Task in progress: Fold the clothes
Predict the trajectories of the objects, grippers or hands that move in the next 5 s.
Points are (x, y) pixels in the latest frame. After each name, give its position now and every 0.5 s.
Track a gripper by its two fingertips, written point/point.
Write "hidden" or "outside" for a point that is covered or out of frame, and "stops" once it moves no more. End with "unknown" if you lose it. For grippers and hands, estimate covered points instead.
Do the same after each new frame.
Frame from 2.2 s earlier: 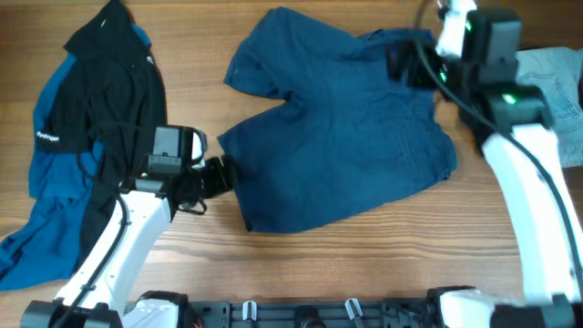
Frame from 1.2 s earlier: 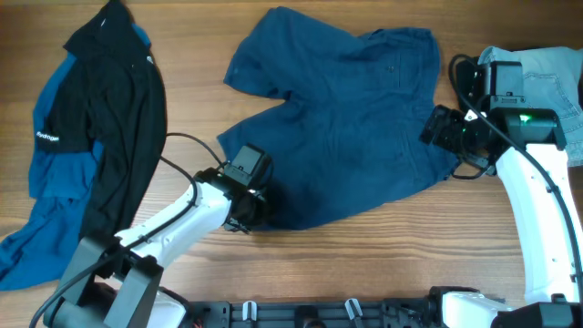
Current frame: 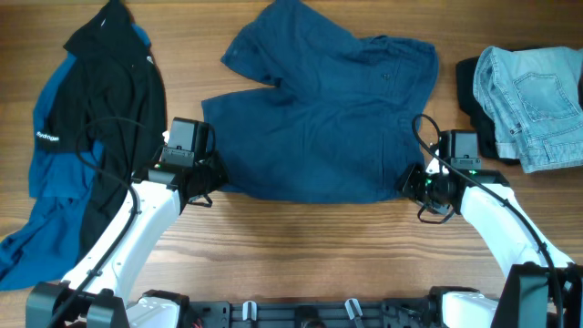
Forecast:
dark blue shorts: (326, 117) (326, 117) (326, 128) (321, 146) (312, 129) (310, 117) (320, 108) (329, 105) (328, 106) (328, 106) (332, 100)
robot's left gripper: (213, 172)/(213, 172) (213, 172)/(213, 172) (204, 176)/(204, 176) (186, 170)/(186, 170) (205, 93)/(205, 93) (210, 56)/(210, 56) (220, 50)/(220, 50) (208, 55)/(244, 44) (200, 81)/(241, 72) (204, 98)/(244, 90) (204, 98)/(244, 90)
robot's right gripper: (398, 184)/(414, 194) (400, 186)/(408, 191) (406, 204)/(406, 204) (411, 199)/(412, 199) (412, 146)/(412, 146) (431, 119)/(432, 119) (433, 88)/(433, 89) (425, 63)/(457, 79) (409, 73)/(445, 82) (400, 94)/(431, 95) (416, 86)/(419, 86)

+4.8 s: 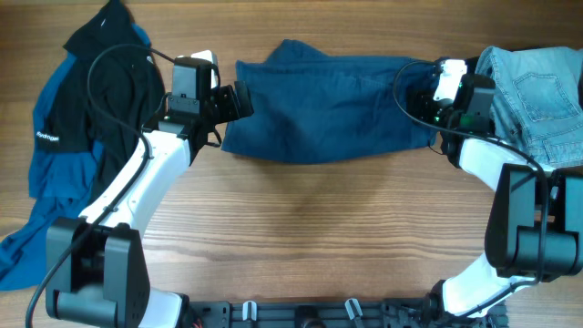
dark blue shorts: (328, 106) (337, 94) (342, 94) (343, 95) (310, 106) (281, 120) (273, 126) (273, 126) (272, 127) (268, 131) (277, 126)
robot's left gripper: (204, 98)/(244, 90) (204, 97)/(244, 89) (204, 97)/(244, 89) (203, 105)/(244, 97) (194, 103)/(235, 94) (180, 122)/(223, 112) (179, 147)/(218, 129) (179, 146)/(212, 123) (183, 151)/(215, 128) stops
robot's right gripper: (407, 92)/(432, 92) (416, 57)/(418, 57) (407, 53)/(443, 56) (412, 45)/(452, 47) (394, 79)/(430, 78) (330, 95)/(365, 94) (360, 72)/(398, 68) (356, 85)/(385, 74) (353, 85)/(383, 74) (340, 97)/(358, 88) (360, 87)/(361, 87)

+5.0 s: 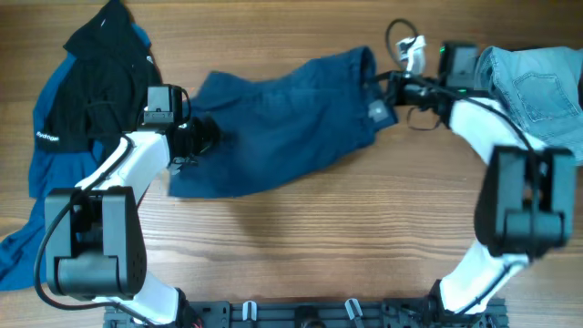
dark blue shorts: (278, 126) (321, 128) (324, 126) (287, 135) (308, 123) (337, 118) (334, 118) (330, 118) (316, 121) (291, 131) (290, 132)
robot's left gripper: (184, 154)/(215, 131) (186, 154)/(217, 131) (180, 136)/(213, 116) (179, 136)/(213, 116) (180, 141)/(214, 121) (226, 109)/(227, 109) (249, 105)/(249, 105) (252, 115)/(252, 115) (253, 115)/(253, 115) (253, 115)/(253, 115) (214, 123)/(214, 122)
robot's right gripper: (365, 85)/(365, 85) (424, 87)/(424, 87) (407, 84)/(408, 84) (307, 98)/(307, 98) (410, 62)/(410, 62) (412, 68)/(412, 69) (404, 67)/(404, 67) (383, 68)/(384, 68) (327, 57)/(327, 57) (265, 91)/(265, 91) (234, 90)/(253, 90)

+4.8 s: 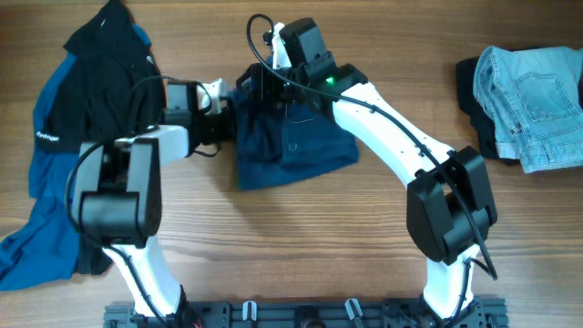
dark blue shorts: (291, 132) (287, 132) (277, 133) (257, 137) (257, 138) (252, 139) (246, 146) (246, 146) (246, 146) (232, 152) (267, 110)
robot's left gripper: (248, 119)/(248, 119) (180, 102)/(190, 97) (176, 106)/(190, 98) (174, 107)/(189, 99) (175, 105)/(188, 99) (120, 90)/(147, 83) (132, 107)/(156, 98) (134, 113)/(159, 103) (136, 117)/(161, 106) (137, 120)/(162, 109) (146, 121)/(171, 111)
robot's right gripper: (238, 86)/(258, 87) (250, 95)/(277, 91) (272, 112)/(281, 108) (242, 120)/(245, 119) (226, 103)/(267, 83) (200, 105)/(236, 99) (216, 86)/(256, 77) (300, 96)/(331, 87) (288, 133)/(306, 123) (254, 154)/(262, 145) (299, 107)/(299, 107)

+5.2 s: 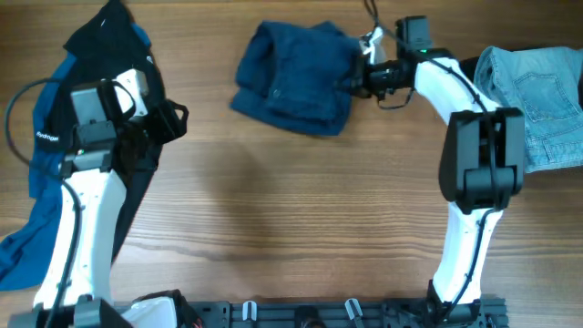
dark blue shorts: (296, 78) (318, 68) (414, 36) (483, 9) (542, 16) (526, 28) (522, 34) stops
robot's right gripper: (334, 86)/(334, 86) (340, 74)/(341, 74) (423, 3)/(423, 3) outside outside outside (570, 8)/outside outside outside outside/(576, 65) outside

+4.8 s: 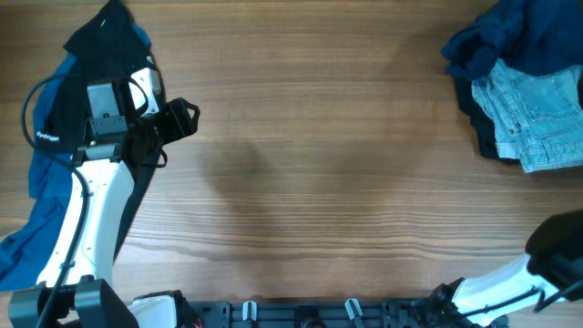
dark blue shorts: (521, 35) (521, 35) (514, 37) (506, 38) (519, 61) (530, 80) (530, 87) (530, 87) (530, 87) (528, 89) (525, 91)
robot's right gripper: outside outside/(545, 6) outside/(541, 19) (520, 13)/(520, 14) (570, 70)/(570, 71) outside outside outside (523, 25)/(568, 29) (532, 47)/(571, 58) (515, 63)/(555, 76)

